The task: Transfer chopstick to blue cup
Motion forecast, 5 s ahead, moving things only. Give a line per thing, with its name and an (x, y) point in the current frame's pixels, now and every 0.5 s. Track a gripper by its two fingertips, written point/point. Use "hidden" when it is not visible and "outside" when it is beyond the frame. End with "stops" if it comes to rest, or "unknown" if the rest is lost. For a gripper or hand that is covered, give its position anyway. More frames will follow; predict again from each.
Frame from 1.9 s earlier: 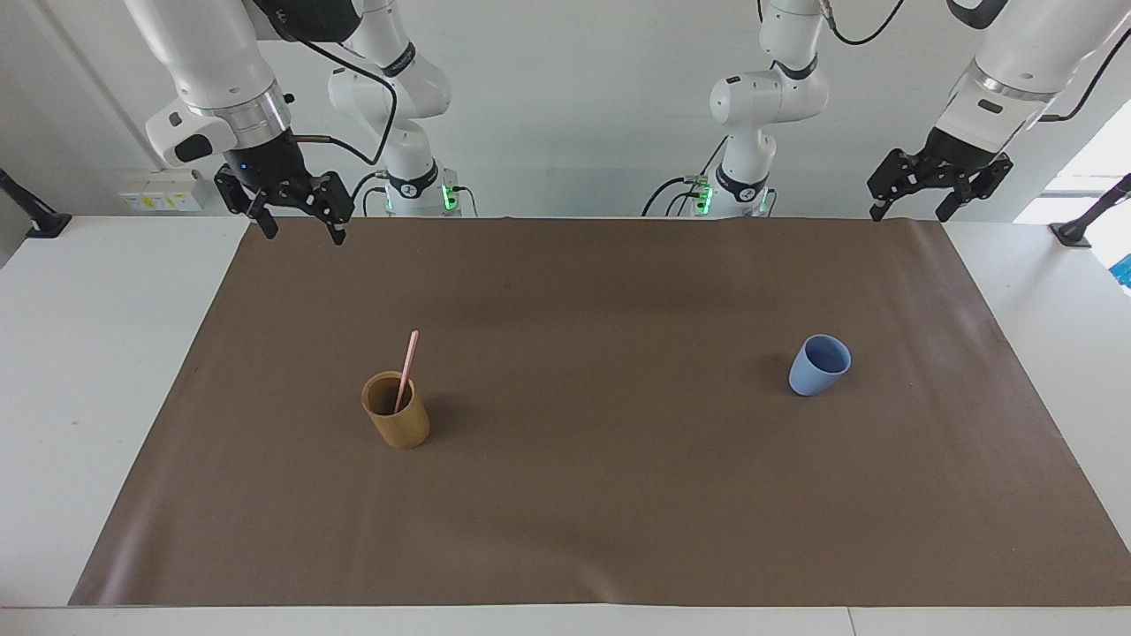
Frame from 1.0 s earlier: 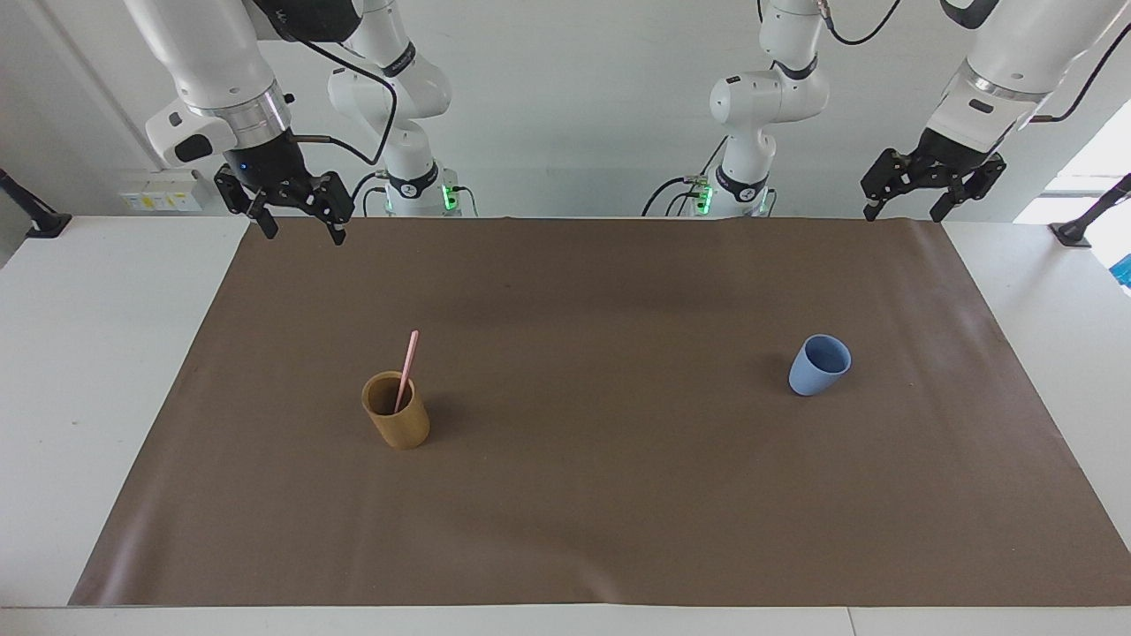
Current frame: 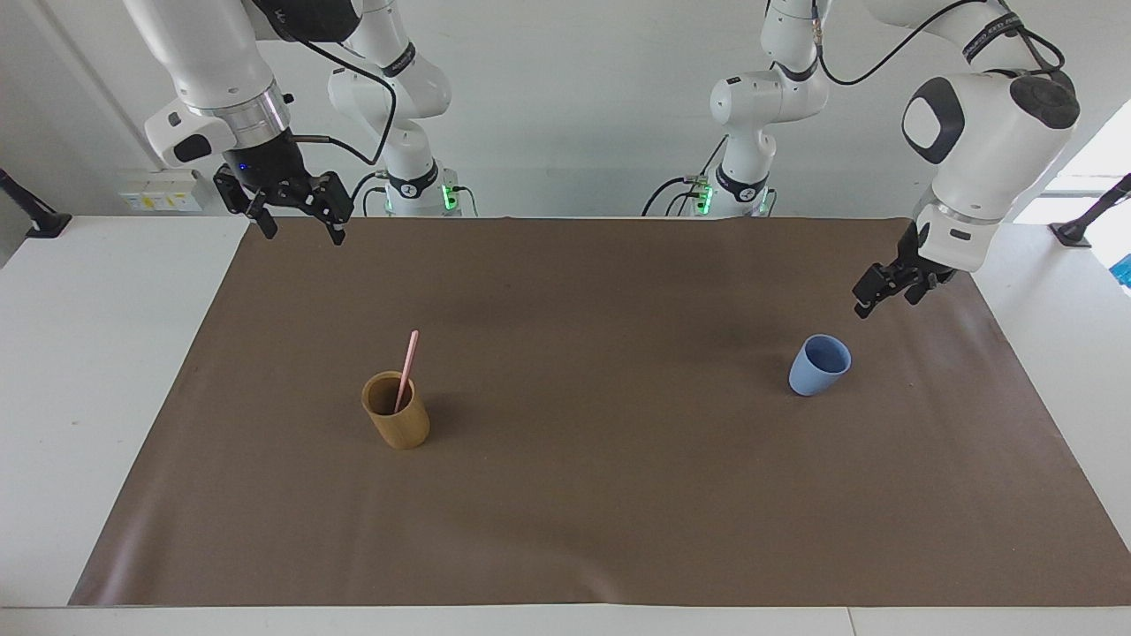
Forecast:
blue cup: (818, 364) (818, 364) (818, 364) (819, 370) (777, 370) (665, 363) (613, 370) (587, 376) stops
left gripper: (270, 237)/(339, 242) (270, 237)/(339, 242) (270, 237)/(339, 242) (270, 237)/(339, 242) (270, 237)/(339, 242) (270, 237)/(339, 242) (270, 237)/(339, 242) (273, 237)/(341, 242) (293, 246)/(365, 250) (330, 278)/(405, 279) (355, 309)/(427, 308)
right gripper: (861, 316)/(910, 302) (840, 351)/(856, 341) (820, 362)/(831, 355) (826, 365)/(836, 359) (788, 363)/(797, 358) (673, 353)/(682, 350) (619, 359)/(627, 355) (591, 364)/(604, 359) (619, 376)/(658, 357) (736, 355)/(787, 336) (798, 328)/(857, 319)

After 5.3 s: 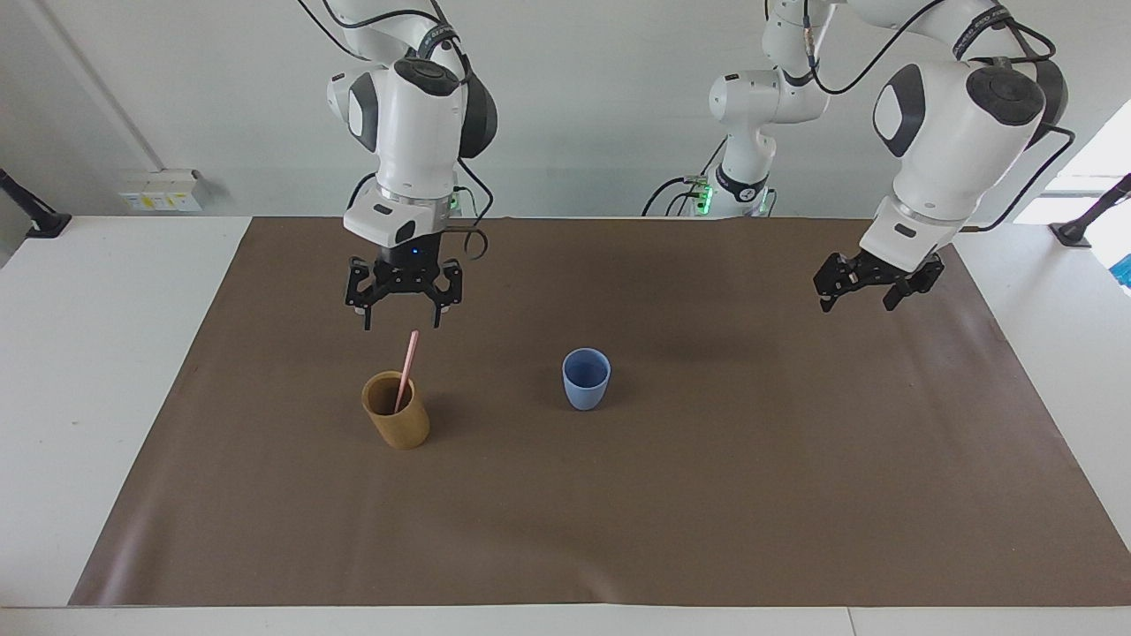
pink chopstick: (403, 383) (403, 383) (403, 383) (404, 384) (401, 383) (389, 367) (403, 338) (464, 323) (539, 318) (577, 324) (593, 342)
tan wooden cup: (396, 410) (396, 410) (396, 410) (396, 410) (396, 417) (395, 433) stops
left gripper: (368, 329)/(436, 327) (385, 338)/(437, 335) (397, 343)/(429, 340) (407, 344)/(425, 343) (402, 339)/(413, 339) (386, 317)/(398, 317) (392, 284)/(404, 284) (444, 271)/(456, 271) (518, 271)/(530, 271) (558, 279)/(570, 279) (573, 297)/(586, 297)
right gripper: (825, 311)/(889, 309) (838, 263)/(905, 264) (844, 243)/(911, 245) (862, 214)/(929, 216) stops

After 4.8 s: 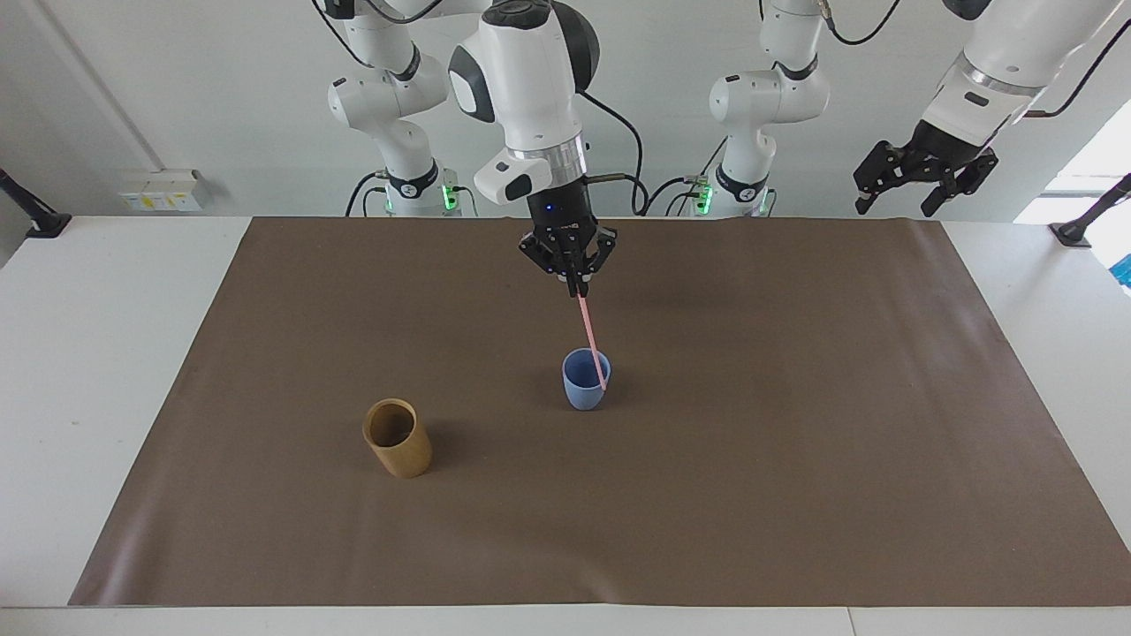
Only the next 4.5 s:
pink chopstick: (592, 341) (594, 344) (594, 345) (578, 324) (583, 339) (573, 351) stops
left gripper: (573, 295)/(585, 295) (574, 300)/(587, 300) (574, 299)/(587, 299) (561, 280)/(573, 280) (567, 296)/(579, 296) (562, 309)/(576, 307) (550, 309)/(590, 304) (410, 286)/(473, 288) (323, 257)/(390, 265) (288, 230)/(355, 238)

